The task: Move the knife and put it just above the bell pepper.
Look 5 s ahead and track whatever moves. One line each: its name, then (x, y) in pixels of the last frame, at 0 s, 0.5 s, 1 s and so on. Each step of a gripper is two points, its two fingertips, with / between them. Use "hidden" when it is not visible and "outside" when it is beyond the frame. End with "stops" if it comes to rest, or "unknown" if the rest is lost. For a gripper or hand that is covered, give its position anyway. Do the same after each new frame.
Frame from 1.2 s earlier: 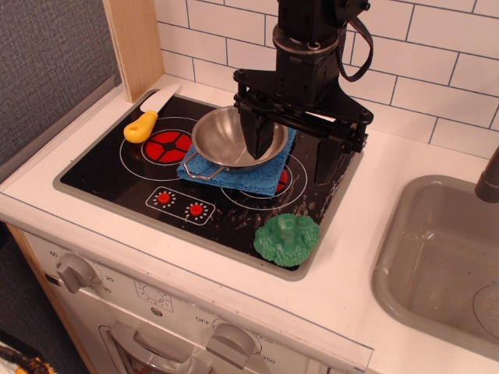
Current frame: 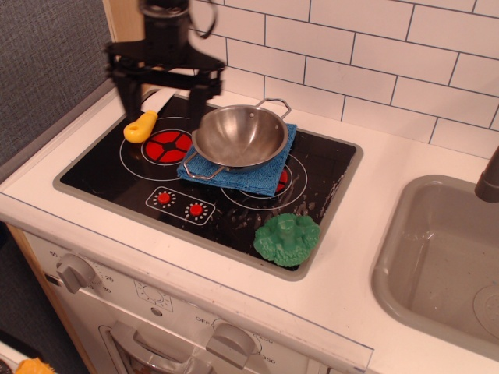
toy knife with yellow handle: (150, 114) (150, 114) (151, 113) (152, 112) (189, 82) (249, 65) (332, 120) (351, 161) (332, 185) stops
black robot gripper: (133, 118)/(194, 129) (122, 120)/(177, 129) (126, 127)/(170, 133) (133, 135)/(167, 138) (168, 102)/(202, 109) (224, 83)/(257, 94) (305, 139)/(338, 155) (323, 179)/(357, 198) (309, 204)/(338, 221) (298, 178)/(349, 203) (300, 163)/(358, 187)

